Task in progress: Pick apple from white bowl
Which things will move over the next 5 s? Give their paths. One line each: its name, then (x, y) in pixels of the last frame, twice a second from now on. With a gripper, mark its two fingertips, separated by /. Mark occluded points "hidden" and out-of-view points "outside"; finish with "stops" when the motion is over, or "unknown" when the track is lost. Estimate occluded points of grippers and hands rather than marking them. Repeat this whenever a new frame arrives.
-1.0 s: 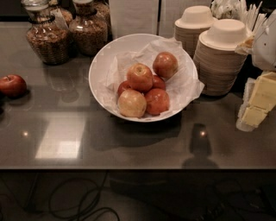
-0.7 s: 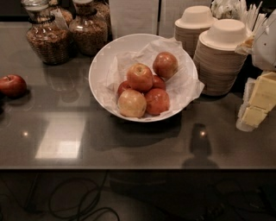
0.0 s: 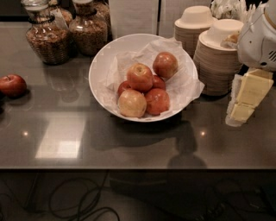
robot gripper with yellow fingers: (232, 123)/(222, 44) (220, 117)/(207, 41) (207, 112)/(193, 38) (190, 107)/(179, 35) (177, 102)/(167, 32) (170, 99)/(159, 33) (168, 98)/(154, 38) (166, 97)/(149, 42) (164, 101)/(146, 47) (160, 99)/(143, 48) (156, 97)/(140, 50)

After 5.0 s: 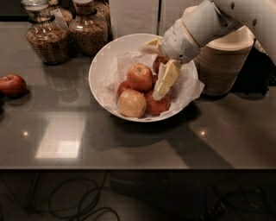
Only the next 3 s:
red-yellow apple: (140, 78) (140, 78) (140, 78) (139, 77) (138, 76) (137, 73) (137, 73)
robot gripper with yellow fingers: (156, 97)/(140, 50) (152, 93)/(137, 49) (151, 92)/(135, 50) (147, 89)/(134, 55) (143, 85)/(135, 63) (141, 82)/(132, 62) (141, 82)/(132, 62)

